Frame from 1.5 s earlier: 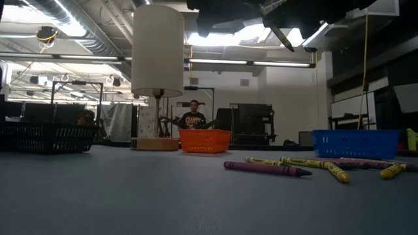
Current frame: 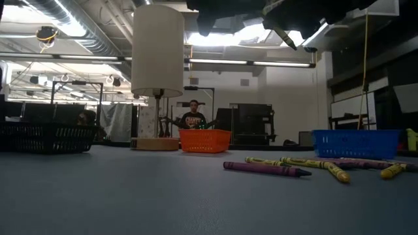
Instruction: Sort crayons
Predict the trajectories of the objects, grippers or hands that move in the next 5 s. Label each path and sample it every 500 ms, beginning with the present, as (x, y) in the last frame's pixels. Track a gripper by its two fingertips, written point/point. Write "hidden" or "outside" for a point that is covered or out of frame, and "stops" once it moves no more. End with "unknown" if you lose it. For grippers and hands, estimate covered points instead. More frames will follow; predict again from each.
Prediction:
green crayon: (281, 34) (233, 46) (184, 59) (111, 85) (50, 108) hidden hidden hidden hidden hidden hidden
robot's left gripper: (261, 8)/(261, 7) (253, 23)/(253, 22) (184, 55)/(184, 55) (87, 75)/(87, 76) (60, 96)/(60, 97) (72, 103)/(71, 106) (98, 107)/(99, 109) (98, 107)/(99, 109) (100, 106)/(100, 108) stops
robot's right gripper: (267, 11)/(265, 18) (281, 39)/(275, 46) (297, 68)/(289, 69) (297, 69)/(289, 70) (297, 69)/(289, 69) (307, 83)/(305, 88) (374, 124)/(377, 128) (403, 133)/outside outside outside outside

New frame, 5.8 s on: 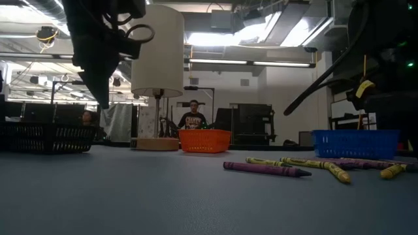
purple crayon: hidden (402, 134) (370, 89) (352, 92) (341, 92) (336, 92) (333, 93) (333, 96) (336, 100) (346, 106) (355, 111)
robot's left gripper: (105, 106)/(106, 108) (135, 100)/(136, 100) (176, 72)/(178, 68) (184, 55)/(184, 48) (220, 73)/(219, 67) (245, 108)/(245, 104) (246, 150)/(246, 150) (237, 169)/(235, 170) (234, 172)/(233, 173) (234, 172)/(233, 173) (237, 168)/(237, 168)
robot's right gripper: outside outside (358, 82)/(359, 81) (340, 87)/(340, 86) (337, 91)/(339, 87) (333, 93)/(336, 88) (330, 94)/(333, 89) (329, 94)/(332, 89) (336, 99)/(339, 94) (348, 104)/(350, 100) (358, 107)/(360, 104)

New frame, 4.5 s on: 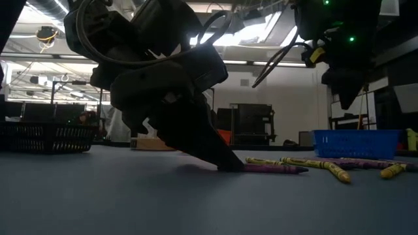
purple crayon: (264, 168) (265, 168) (295, 128) (316, 74) (333, 64) (336, 85) (338, 98) (330, 116) hidden hidden hidden
purple crayon: (346, 106) (355, 111) hidden hidden hidden hidden hidden hidden hidden hidden hidden
robot's left gripper: (234, 172)/(233, 173) (237, 168)/(237, 168) (269, 133)/(270, 133) (302, 78)/(302, 78) (324, 55)/(324, 54) (337, 86)/(338, 86) (334, 93)/(335, 93) (333, 107)/(335, 107) (331, 107)/(336, 107) (316, 92)/(321, 90) (287, 37)/(287, 29)
robot's right gripper: (348, 104)/(350, 100) (358, 107)/(360, 104) (374, 100)/(374, 96) (401, 77)/(400, 76) (405, 40)/(403, 44) (396, 15)/(394, 22) (390, 16)/(389, 22) (386, 16)/(385, 22) (386, 16)/(385, 22) (382, 21)/(382, 26) (387, 44)/(390, 48)

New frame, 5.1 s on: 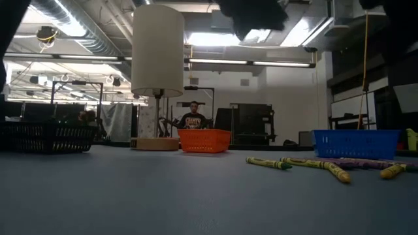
purple crayon: hidden hidden hidden hidden hidden hidden hidden (402, 133) (359, 104) (352, 104) (352, 109)
robot's left gripper: (283, 28)/(283, 20) (222, 53)/(222, 45) (216, 55)/(215, 47) (217, 55)/(216, 46) (217, 55)/(216, 46) (216, 55)/(216, 46) (217, 56)/(217, 47) (217, 58)/(218, 50) stops
robot's right gripper: (391, 52)/(394, 55) (389, 117)/(396, 122) (386, 136)/(393, 140) (391, 160)/(397, 162) (392, 166)/(398, 166) (394, 166)/(398, 167) (391, 162)/(394, 162) (386, 134)/(388, 134) (351, 99)/(351, 98) (344, 104)/(344, 102) (349, 110)/(349, 107)

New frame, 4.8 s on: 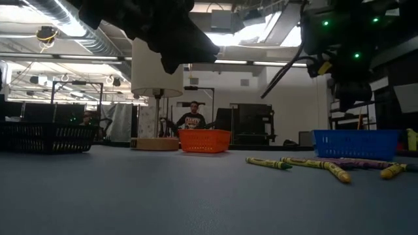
purple crayon: (353, 106) (351, 115) hidden hidden hidden hidden hidden hidden hidden hidden hidden
yellow crayon: (393, 170) (393, 170) (393, 170) (393, 170) (393, 170) (393, 170) (394, 171) (397, 172) (383, 168) (320, 125) (262, 117)
robot's right gripper: (346, 107)/(346, 105) (350, 113)/(349, 105) (358, 117)/(356, 110) (316, 83)/(314, 84) (370, 63)/(346, 72) outside/(383, 134) outside/(383, 163) (413, 173)/(397, 169) (408, 170)/(402, 169) (341, 124)/(337, 123) (271, 113)/(269, 111)

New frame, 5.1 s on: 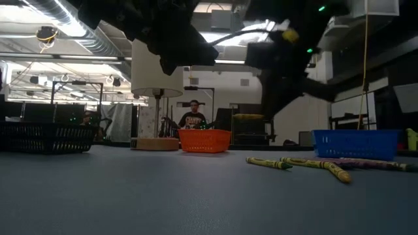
yellow crayon: (251, 117) (222, 109) (207, 109) (205, 110) hidden hidden hidden hidden hidden hidden hidden
robot's left gripper: (216, 63)/(216, 56) (216, 63)/(216, 56) (216, 64)/(217, 58) (216, 64)/(217, 58) (216, 64)/(217, 58) (221, 54)/(222, 47) (230, 30)/(230, 23) (259, 19)/(260, 6) (300, 45)/(300, 36) (286, 112)/(282, 110) (273, 125)/(267, 124)
robot's right gripper: (265, 114)/(264, 112) (229, 103)/(227, 101) (216, 108)/(215, 107) (213, 108)/(212, 106) (215, 111)/(211, 103) (228, 105)/(225, 96) (250, 84)/(248, 74) (307, 78)/(306, 73) (352, 64)/(351, 61) (352, 61)/(353, 58) (346, 60)/(348, 58)

